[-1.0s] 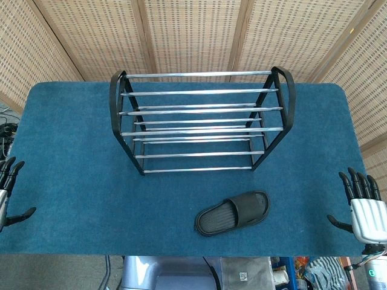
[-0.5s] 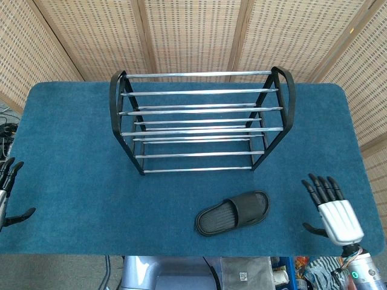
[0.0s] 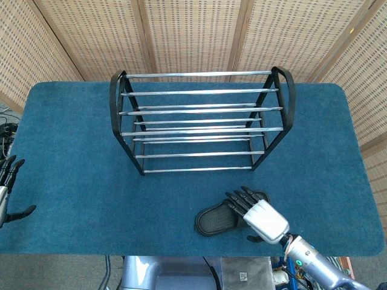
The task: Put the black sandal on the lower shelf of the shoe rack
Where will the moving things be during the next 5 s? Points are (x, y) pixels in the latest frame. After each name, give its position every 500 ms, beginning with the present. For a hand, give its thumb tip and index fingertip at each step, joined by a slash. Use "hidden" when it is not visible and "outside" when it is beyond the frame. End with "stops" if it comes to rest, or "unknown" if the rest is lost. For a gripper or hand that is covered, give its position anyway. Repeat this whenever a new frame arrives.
black sandal: (233, 213) (233, 213) (233, 213) (232, 213) (224, 216) (209, 208) (198, 182) (195, 164) (201, 152) (196, 144) (193, 147)
left robot hand: (36, 206)/(24, 159) (37, 205)/(27, 159) (37, 205)/(27, 158) (37, 205)/(27, 158) (38, 204)/(27, 158) (38, 202)/(28, 156) (39, 200)/(28, 154) (39, 198)/(29, 152) (40, 198)/(30, 152) stops
right robot hand: (247, 238)/(224, 201) (227, 237)/(201, 207) (218, 231)/(197, 209) (216, 229)/(200, 209) (210, 234)/(191, 216) (198, 237)/(178, 225) (192, 212)/(172, 206) (188, 194)/(169, 188) (191, 183)/(174, 175) (191, 175)/(175, 166) (196, 184)/(179, 175)

